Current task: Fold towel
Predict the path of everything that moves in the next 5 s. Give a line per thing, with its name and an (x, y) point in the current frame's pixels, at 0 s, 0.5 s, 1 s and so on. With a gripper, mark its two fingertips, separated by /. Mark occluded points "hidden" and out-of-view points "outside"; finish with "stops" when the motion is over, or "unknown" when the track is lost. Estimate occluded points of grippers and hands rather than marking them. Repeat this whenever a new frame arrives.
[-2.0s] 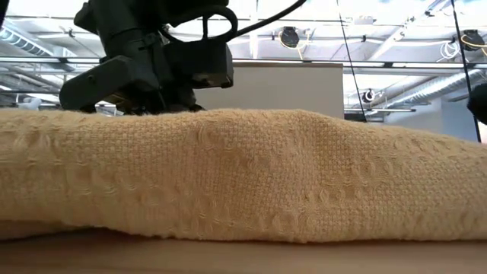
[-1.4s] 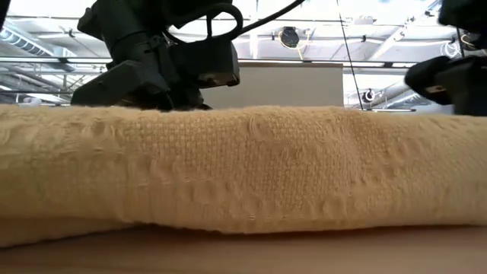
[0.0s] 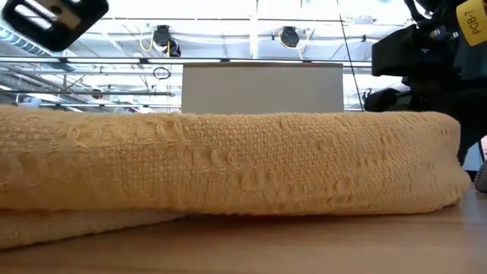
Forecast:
yellow woven towel: (222, 167) (227, 178) (227, 180) (243, 180) (244, 166) (240, 165) (243, 169) (243, 172) (243, 174) stops
left gripper: outside outside (2, 190)/(11, 189) (10, 164)/(18, 163) (43, 119)/(48, 119) (99, 126)/(103, 127) (115, 148)/(119, 148) (125, 153)/(129, 153) (135, 155)/(139, 155) stops

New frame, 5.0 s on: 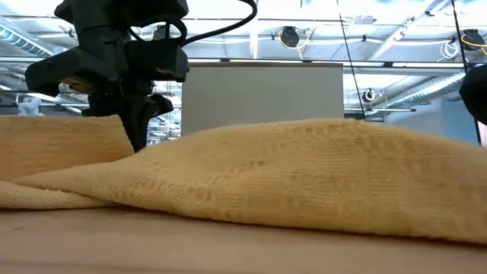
yellow woven towel: (243, 177) (243, 177) (243, 175) (243, 174) (243, 163) (246, 156) (247, 156) stops
left gripper: (136, 156)/(141, 155) (138, 158)/(142, 157) (138, 156)/(143, 156) (138, 155)/(143, 154) (144, 112)/(155, 115) (102, 58)/(130, 68) (27, 117)/(72, 119) (9, 167)/(46, 162) (14, 170)/(38, 167) (19, 173)/(31, 172) (21, 181)/(38, 181)

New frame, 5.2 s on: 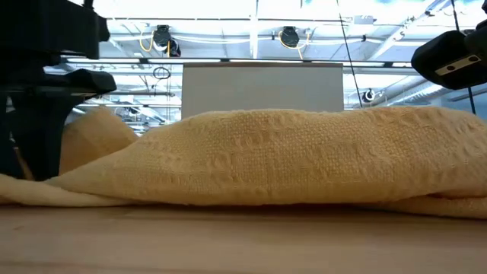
yellow woven towel: (250, 161) (248, 162) (232, 128) (243, 88) (251, 91) (286, 83) (299, 74) (243, 99) (243, 110) (247, 117) (232, 190)
left gripper: (21, 185)/(42, 185) (44, 157)/(56, 157) (63, 44)/(72, 46) outside outside outside outside outside outside outside outside

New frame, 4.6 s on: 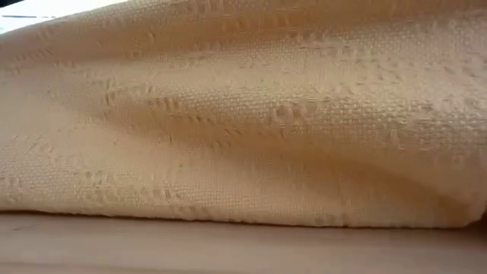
yellow woven towel: (247, 118) (229, 202) (231, 211) stops
left gripper: outside outside outside (99, 23)/(104, 23) (169, 46)/(175, 44) (240, 69)/(246, 64) (252, 56)/(259, 53) (229, 25)/(234, 25) (233, 19)/(238, 19) (227, 23)/(233, 23) (247, 47)/(256, 41)
right gripper: outside outside outside outside outside outside outside (335, 72)/(349, 75) (356, 31)/(367, 32) (312, 43)/(320, 50) (316, 96)/(326, 104)

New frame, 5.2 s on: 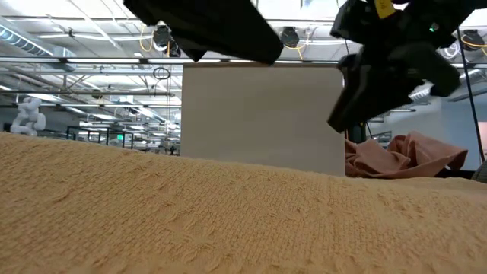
yellow woven towel: (232, 213) (232, 213) (232, 213) (233, 214) (234, 216) (235, 216) (240, 213) stops
left gripper: (269, 63)/(281, 52) (361, 105)/(376, 94) (415, 129)/(434, 119) outside outside outside outside (411, 157)/(420, 148) (380, 209)/(389, 205) (387, 199)/(394, 193) (377, 204)/(385, 200)
right gripper: (329, 123)/(339, 132) (399, 147)/(425, 154) (438, 164)/(468, 169) (434, 171)/(453, 175) (432, 180)/(446, 183) (417, 179)/(432, 181) (382, 158)/(391, 161) (368, 150)/(377, 154) (366, 135)/(371, 136) (391, 73)/(422, 94) outside

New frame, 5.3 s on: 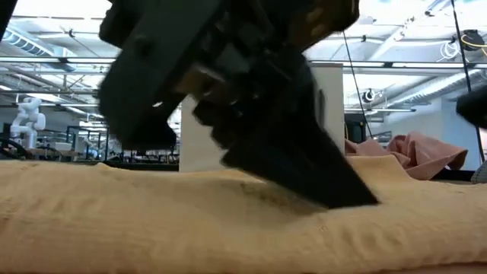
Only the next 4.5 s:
yellow woven towel: (242, 215) (239, 216) (240, 217) (240, 217) (240, 217) (240, 217) (239, 217) (237, 215) (255, 198) (298, 183)
left gripper: (371, 207)/(380, 203) (375, 128)/(387, 122) (449, 9)/(462, 2) outside outside outside outside outside outside outside
right gripper: outside outside outside (436, 117)/(450, 120) (397, 137)/(425, 142) (377, 156)/(411, 163) (374, 180)/(398, 182) (367, 181)/(377, 183) (363, 148)/(370, 150) outside

